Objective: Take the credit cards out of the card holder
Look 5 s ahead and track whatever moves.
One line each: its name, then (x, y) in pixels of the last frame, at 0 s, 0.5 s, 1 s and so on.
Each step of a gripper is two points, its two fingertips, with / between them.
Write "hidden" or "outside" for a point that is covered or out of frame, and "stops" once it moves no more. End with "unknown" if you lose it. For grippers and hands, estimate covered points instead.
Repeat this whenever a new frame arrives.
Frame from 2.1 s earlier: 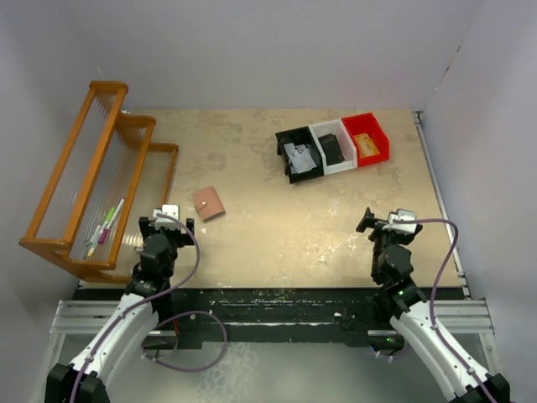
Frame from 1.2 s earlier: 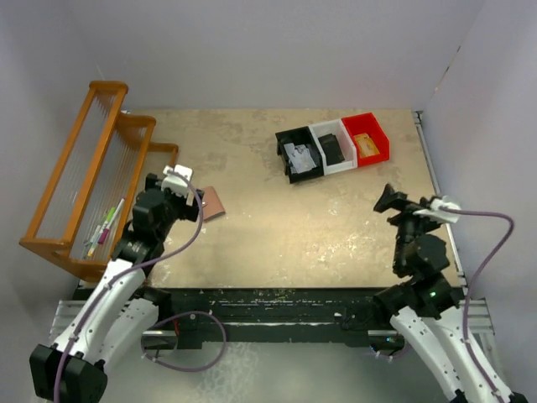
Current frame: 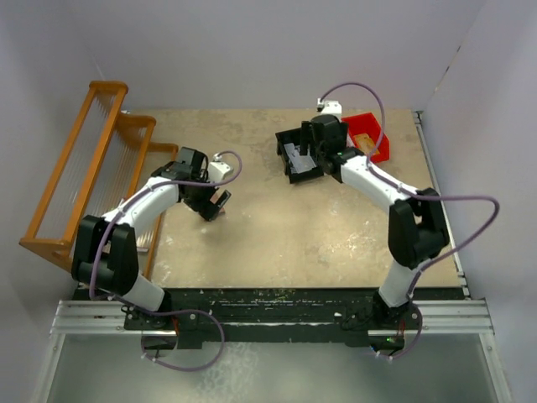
pink leather card holder: (208, 203) (208, 203) (208, 203) (208, 203) (208, 203) hidden hidden hidden hidden (207, 189) (204, 190)
black, white and red three-bin tray: (333, 147) (333, 147) (322, 161) (291, 175) stops
robot's left gripper: (197, 202)/(217, 217) (190, 198)/(211, 214) (186, 198)/(207, 214) (185, 198)/(207, 215) (164, 178)/(189, 191) (143, 155)/(174, 167) (151, 158)/(180, 169) (155, 160)/(183, 170) (159, 160)/(187, 170) (183, 175)/(205, 179) (198, 177)/(202, 177)
robot's right gripper: (308, 142)/(332, 144) (312, 149)/(323, 149) (302, 161)/(305, 160) (269, 177)/(281, 177) (217, 178)/(247, 174) (188, 214)/(213, 203) (194, 211)/(219, 199) (199, 212)/(220, 202) (208, 215)/(224, 207) (202, 197)/(219, 188) (197, 201)/(215, 191)

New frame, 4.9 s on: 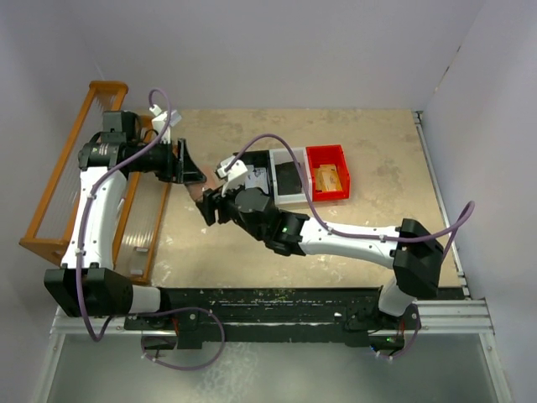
robot's left gripper: (196, 177)/(207, 178) (201, 182)/(201, 182) (208, 185)/(208, 185) (204, 184)/(208, 187) (194, 180)/(211, 187) (195, 182)/(209, 189) (195, 183)/(208, 189) (196, 188)/(205, 192) (192, 191)/(198, 193) (187, 185)/(201, 193) (193, 191)/(200, 193)
robot's right gripper: (197, 200)/(215, 190) (189, 203)/(215, 189) (214, 218)/(217, 207) (216, 217)/(216, 217) (212, 195)/(214, 194) (212, 196)/(214, 195) (203, 200)/(206, 200) (204, 197)/(207, 196) (200, 197)/(202, 196) (196, 201)/(199, 200) (199, 202)/(202, 201)

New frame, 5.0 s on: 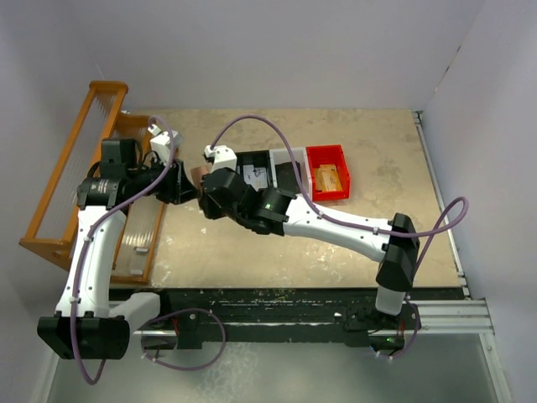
pink leather card holder: (202, 186) (193, 188) (194, 193) (210, 189) (226, 176) (222, 180) (222, 181) (224, 189) (199, 200) (204, 202) (203, 205)
robot's left gripper: (193, 191)/(200, 193) (179, 184)/(181, 185) (178, 188)/(189, 190) (188, 184)/(199, 188) (192, 183)/(209, 199) (202, 186)/(209, 193) (204, 192)/(206, 194) (203, 190)/(203, 190) (197, 185)/(197, 185) stops
robot's right gripper: (199, 202)/(202, 201) (188, 204)/(191, 203) (192, 208)/(195, 207) (208, 202)/(209, 201) (222, 192)/(223, 190) (220, 197)/(220, 196) (219, 196)/(220, 194) (220, 199)/(221, 197) (235, 200)/(244, 188) (198, 228)/(215, 201) (179, 223)/(207, 201)

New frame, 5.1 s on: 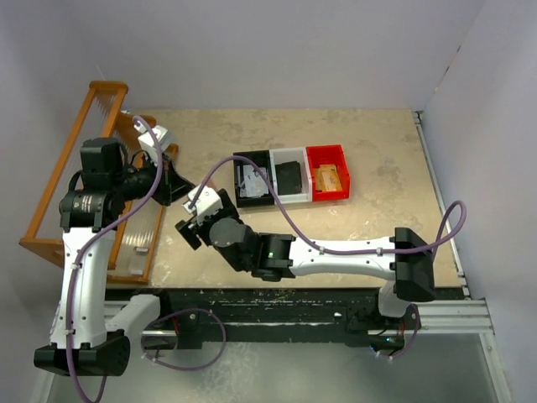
pink leather card holder: (202, 206) (203, 207) (227, 195) (213, 223) (210, 213) (212, 205) (214, 193) (216, 190) (216, 189) (215, 193) (215, 199)
robot's left gripper: (196, 187)/(196, 187) (195, 184)/(200, 188) (195, 187)/(210, 206) (205, 201)/(207, 207) (209, 208)/(209, 208) (212, 199)/(212, 199) (213, 187)/(213, 187) (214, 184)/(214, 184) (213, 185)/(213, 185) stops
robot's right gripper: (183, 220)/(208, 201) (205, 207)/(205, 207) (232, 188)/(232, 188) (219, 218)/(219, 218) (218, 204)/(218, 204) (226, 212)/(223, 201) (239, 227)/(236, 214) (238, 222)/(239, 209) (233, 215)/(237, 202) (231, 206)/(240, 189) (224, 193)/(231, 178)

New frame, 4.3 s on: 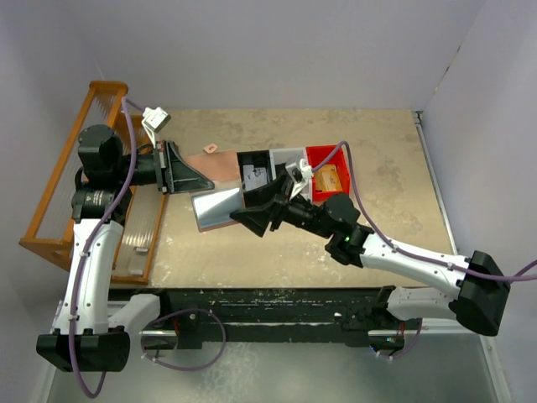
pink leather card holder: (216, 191) (215, 196) (214, 202) (215, 210) (222, 212) (222, 216) (220, 215) (220, 206) (222, 201) stops
robot's left gripper: (213, 185)/(213, 185) (213, 186)/(213, 186) (212, 192)/(212, 192) (212, 196)/(212, 199) (192, 173)/(206, 191) (199, 191)/(209, 210) (209, 210)/(209, 212) (212, 201)/(212, 201) (212, 197)/(212, 197) stops
robot's right gripper: (232, 212)/(239, 195) (228, 196)/(236, 178) (223, 191)/(226, 183) (225, 190)/(225, 190) (226, 200)/(226, 200) (223, 203)/(223, 203) (217, 198)/(217, 198) (235, 231)/(233, 221) (248, 229)/(247, 218) (247, 219)/(248, 212) (247, 221)/(249, 211)

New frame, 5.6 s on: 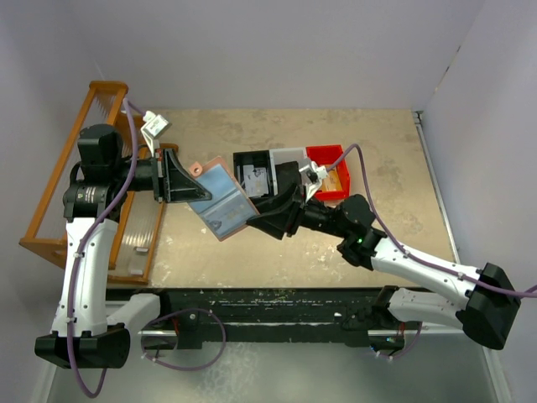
pink leather card holder: (222, 198) (221, 197) (221, 200) (219, 198) (208, 193) (199, 193) (205, 198) (214, 204) (211, 202) (198, 196) (195, 196)
robot's left gripper: (211, 195)/(211, 195) (211, 196)/(211, 196) (211, 197)/(211, 197) (212, 197)/(212, 197) (201, 188)/(211, 208) (199, 198)/(212, 218) (193, 193)/(204, 205) (189, 192)/(203, 208) (200, 204)/(211, 227) (188, 187)/(204, 206) (190, 191)/(206, 207)
robot's right gripper: (248, 219)/(249, 210) (244, 215)/(247, 204) (240, 218)/(242, 206) (233, 207)/(233, 206) (221, 182)/(222, 182) (214, 194)/(214, 194) (222, 193)/(222, 193) (231, 202)/(231, 202) (212, 195)/(212, 195) (203, 186)/(203, 186) (200, 192)/(200, 192)

